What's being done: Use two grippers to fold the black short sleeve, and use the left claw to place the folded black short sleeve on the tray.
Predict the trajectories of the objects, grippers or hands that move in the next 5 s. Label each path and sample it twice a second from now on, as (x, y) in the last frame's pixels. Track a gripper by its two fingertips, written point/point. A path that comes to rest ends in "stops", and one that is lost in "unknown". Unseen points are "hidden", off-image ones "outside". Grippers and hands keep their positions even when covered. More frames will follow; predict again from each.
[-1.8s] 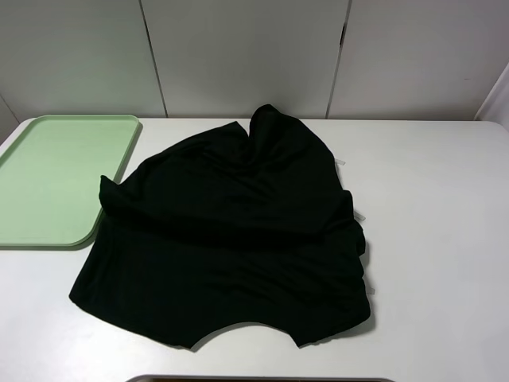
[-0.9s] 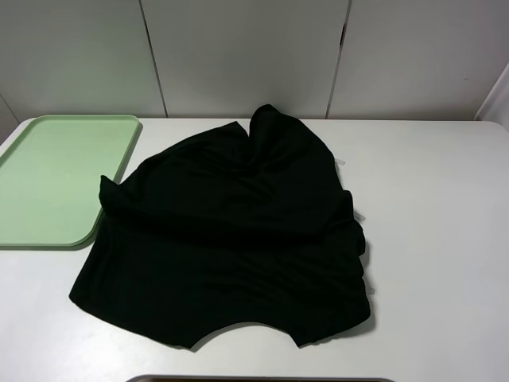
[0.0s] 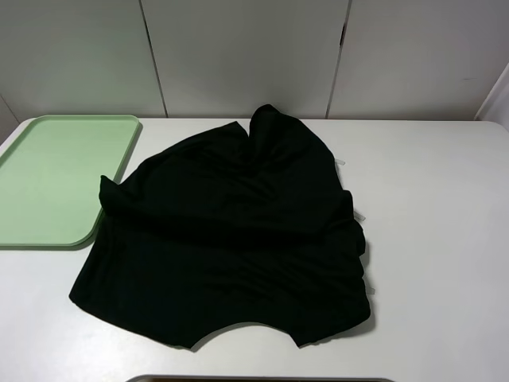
left gripper: outside outside outside outside outside (8, 253)/(0, 262) (11, 249)/(0, 259) (14, 245)/(0, 256) (24, 232)/(0, 245) (32, 228)/(0, 241) (59, 223)/(23, 238)
right gripper: outside outside (444, 166)/(507, 183) (387, 195)/(439, 211) (361, 209)/(398, 226) (338, 217)/(364, 235) (334, 216)/(358, 233) (337, 230)/(357, 247) (346, 243)/(359, 255) (353, 249)/(360, 255) (353, 249)/(360, 255)

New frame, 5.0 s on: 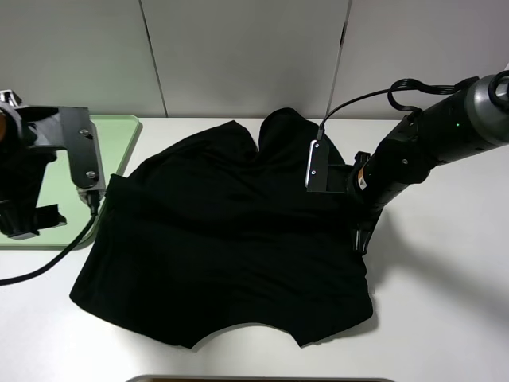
black short-sleeve shirt: (231, 238) (231, 238) (231, 238) (231, 238) (231, 238) (231, 234) (234, 217) (236, 200) (258, 133) (269, 117) (261, 166)
left gripper: (64, 220)/(28, 236) (131, 178)/(102, 190) (142, 172)/(118, 183) (141, 178)/(120, 188) (137, 187)/(119, 195) (123, 195)/(113, 199) (120, 162)/(111, 166) (116, 128)/(109, 132) outside outside (46, 103)/(38, 111)
right gripper: (353, 249)/(360, 255) (351, 249)/(358, 255) (349, 249)/(356, 255) (348, 249)/(355, 255) (348, 249)/(355, 255) (350, 244)/(357, 249) (360, 218)/(367, 223) (370, 191)/(377, 196) outside outside (468, 137)/(475, 142)

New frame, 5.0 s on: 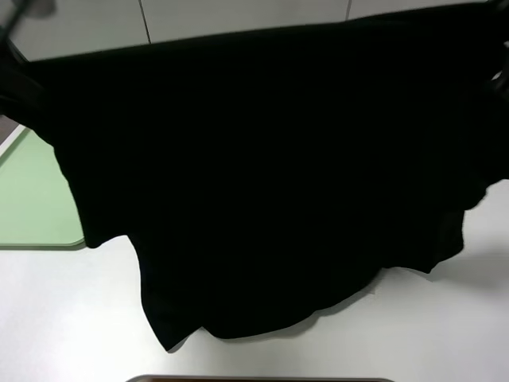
black short-sleeve shirt: (262, 165) (242, 183) (232, 196) (236, 211) (243, 223) (249, 234) (254, 240) (275, 239) (290, 236) stops
left gripper: (44, 99)/(37, 107) (67, 140)/(52, 153) (78, 187)/(43, 197) (82, 217)/(33, 235) (89, 211)/(29, 275) (97, 193)/(22, 317) (102, 188)/(21, 336) (89, 214)/(9, 347) (71, 206)/(4, 352) (88, 181)/(85, 256) outside
right gripper: (476, 137)/(483, 142) (385, 137)/(392, 141) (341, 129)/(347, 133) (337, 151)/(344, 153) (349, 180)/(356, 182) (364, 201)/(371, 202) (376, 211)/(383, 212) (389, 207)/(401, 211) (396, 183)/(412, 193) (400, 125)/(419, 139) outside

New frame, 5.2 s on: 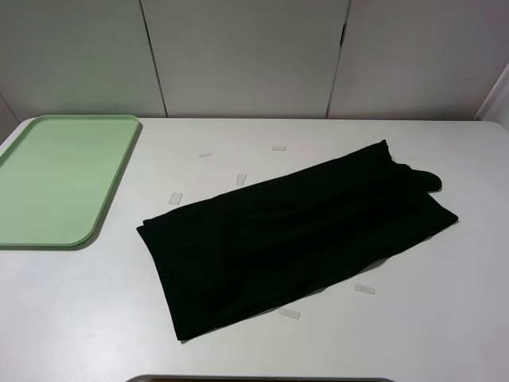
right gripper: outside outside outside outside outside (441, 34)/(487, 30) (357, 108)/(420, 103) (329, 143)/(382, 136) (323, 163)/(370, 157) (335, 175)/(376, 170) (355, 181)/(391, 178)

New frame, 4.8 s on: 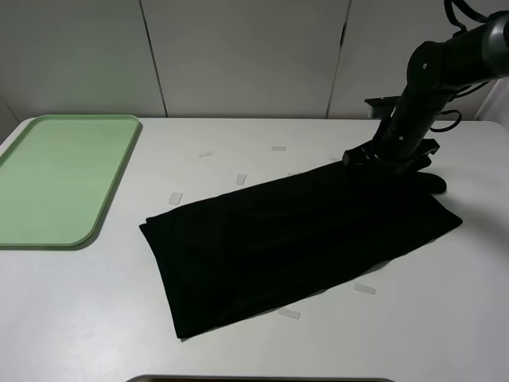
black short-sleeve shirt: (294, 236) (303, 237) (309, 238) (309, 238) (309, 238) (309, 238) (310, 238) (311, 238) (312, 237) (326, 234) (359, 221)
right gripper: (350, 181)/(388, 177) (366, 180)/(398, 179) (386, 180)/(416, 180) (410, 179)/(447, 180) (421, 177)/(460, 179) (424, 181)/(457, 185) (424, 182)/(454, 186) (424, 182)/(446, 187) (423, 183)/(437, 188) (425, 181)/(433, 186) (441, 171)/(450, 175)

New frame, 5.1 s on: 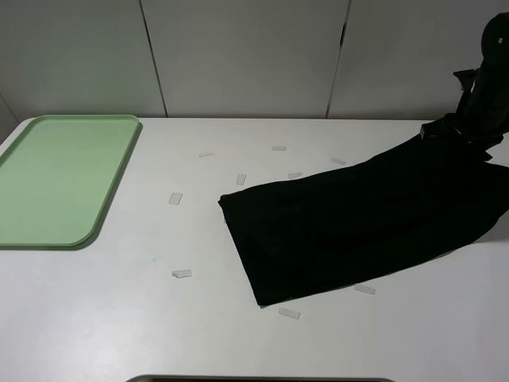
black short-sleeve shirt: (367, 217) (356, 227) (331, 232) (328, 231) (328, 229) (328, 229) (328, 229) (328, 230) (328, 230) (328, 230) (323, 232)
right gripper: (445, 169)/(454, 172) (426, 179)/(435, 181) (380, 183)/(390, 184) (334, 184)/(376, 180) (320, 176)/(365, 165) (380, 134)/(431, 114) (368, 152)/(415, 134) (326, 166)/(371, 148) (330, 165)/(375, 145) (381, 162)/(424, 144) (353, 193)/(395, 174)

